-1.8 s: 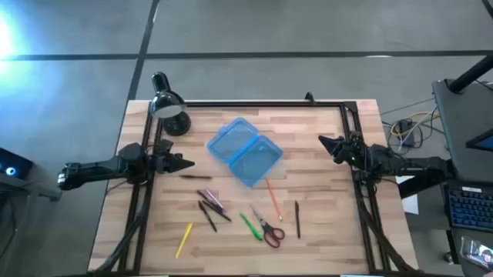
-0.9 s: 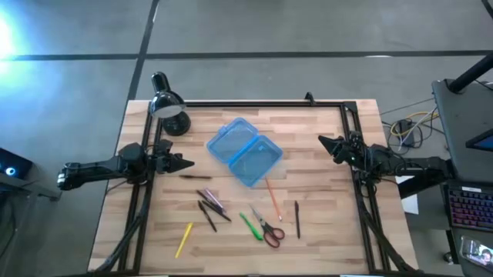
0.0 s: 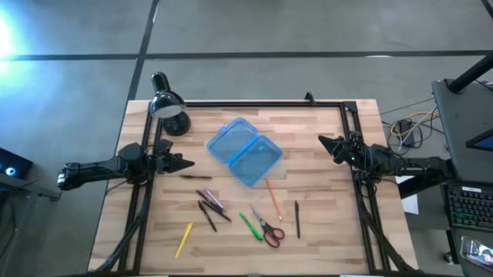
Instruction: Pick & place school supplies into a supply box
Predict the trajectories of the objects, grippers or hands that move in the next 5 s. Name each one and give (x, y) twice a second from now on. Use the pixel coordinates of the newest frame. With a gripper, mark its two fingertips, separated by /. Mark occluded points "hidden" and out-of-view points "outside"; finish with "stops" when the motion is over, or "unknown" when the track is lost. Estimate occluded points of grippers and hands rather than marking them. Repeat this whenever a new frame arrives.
black pen: (297, 219) (297, 219) (297, 219) (297, 219) (297, 219) (297, 219) (297, 219) (297, 219) (298, 219) (302, 219) (284, 180)
robot's right gripper: (318, 137)/(318, 137) (323, 131)/(323, 131) (328, 126)/(327, 126) (313, 139)/(312, 139) (303, 162)/(307, 160) (305, 179)/(313, 177) (302, 193)/(312, 191) (293, 209)/(304, 208) (295, 215)/(303, 213) (302, 211)/(303, 211) (285, 173)/(285, 173)

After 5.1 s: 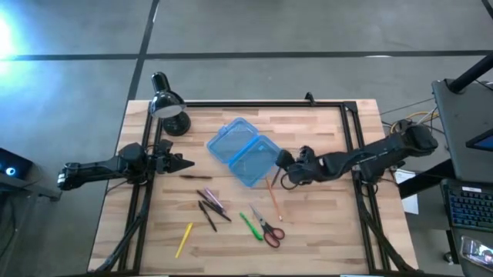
black pen: (279, 171) (262, 152) (254, 155) (255, 156) (255, 156) (255, 156) hidden hidden hidden hidden (260, 172)
robot's right gripper: (281, 164)/(281, 164) (261, 146)/(261, 146) (257, 149)/(257, 150) (256, 151)/(257, 151) (257, 150)/(257, 150) (257, 151)/(257, 151) (255, 142)/(255, 141) (257, 151)/(257, 151) (258, 171)/(257, 170) (258, 173)/(257, 171) (262, 174)/(259, 168)

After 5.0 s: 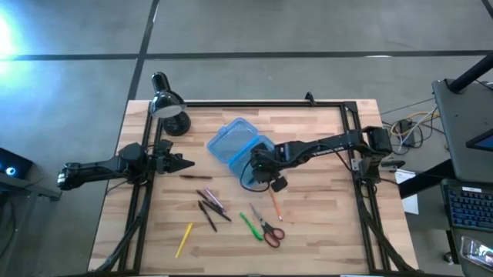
red-handled scissors: (268, 228) (268, 228) (268, 228) (268, 228) (266, 224) (264, 202) (258, 171) (258, 154) (259, 155) (256, 158) (254, 159)
robot's right gripper: (262, 174)/(259, 168) (273, 199)/(274, 191) (277, 235)/(278, 226) (271, 241)/(275, 234) (275, 235)/(277, 233) (270, 222)/(272, 219) (271, 177)/(272, 174) (273, 147)/(272, 145) (272, 154)/(271, 152) (269, 156)/(266, 153) (264, 157)/(260, 148)

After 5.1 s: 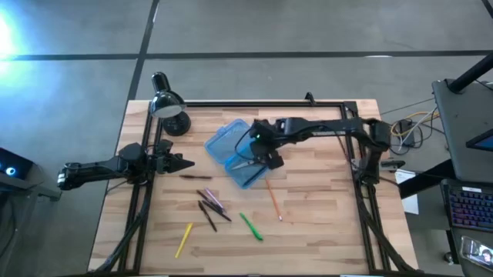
robot's left gripper: (195, 165)/(194, 165) (195, 162)/(195, 162) (194, 150)/(194, 151) (181, 127)/(181, 127) (191, 144)/(191, 143) (188, 134)/(187, 134) (198, 156)/(198, 156) (201, 186)/(201, 186) (205, 189)/(205, 189) (213, 193)/(213, 193) (204, 180)/(204, 185)
robot's right gripper: (261, 153)/(257, 144) (252, 124)/(254, 113) (275, 117)/(280, 107) (284, 117)/(289, 108) (283, 121)/(289, 112) (283, 118)/(289, 110) (283, 118)/(289, 109) (287, 120)/(293, 112) stops

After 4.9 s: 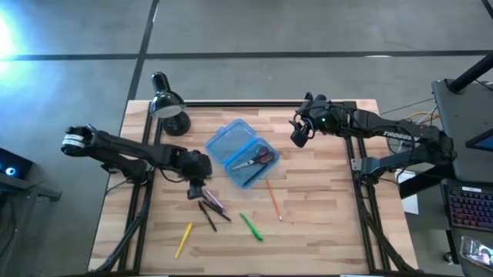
dark brown pen: (196, 177) (196, 177) (196, 177) (199, 175) (218, 163) (240, 154) (248, 155) stops
robot's left gripper: (206, 179)/(207, 184) (201, 173)/(202, 179) (200, 175)/(201, 181) (200, 179)/(200, 180) (210, 178)/(210, 178) (246, 156)/(246, 156) (249, 153)/(250, 154) (243, 160)/(245, 164) (221, 189)/(221, 194) (211, 189)/(210, 194) (214, 191)/(212, 195)
robot's right gripper: (290, 121)/(296, 113) (291, 123)/(297, 114) (291, 121)/(298, 113) (292, 121)/(298, 113) (306, 112)/(311, 106) (318, 114)/(323, 110) (322, 117)/(327, 113) (321, 120)/(325, 116) (307, 134)/(311, 129) (295, 147)/(298, 142) (288, 149)/(292, 144)

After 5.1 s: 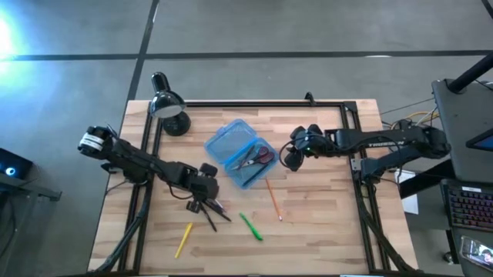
light purple pen: (215, 200) (215, 198) (215, 198) (227, 185) (248, 165) (252, 164) (252, 168) stops
robot's left gripper: (215, 191)/(213, 196) (215, 193)/(213, 197) (214, 196)/(214, 197) (220, 184)/(220, 185) (249, 156)/(250, 157) (245, 162)/(247, 163) (233, 174)/(234, 178) (217, 194)/(217, 200) (220, 198)/(219, 204) (216, 200)/(215, 206) (216, 195)/(216, 199)
robot's right gripper: (287, 149)/(291, 144) (287, 149)/(291, 144) (291, 141)/(294, 137) (308, 122)/(312, 119) (310, 127)/(314, 125) (311, 129)/(315, 127) (309, 132)/(313, 129) (305, 135)/(308, 132) (300, 138)/(304, 136) stops

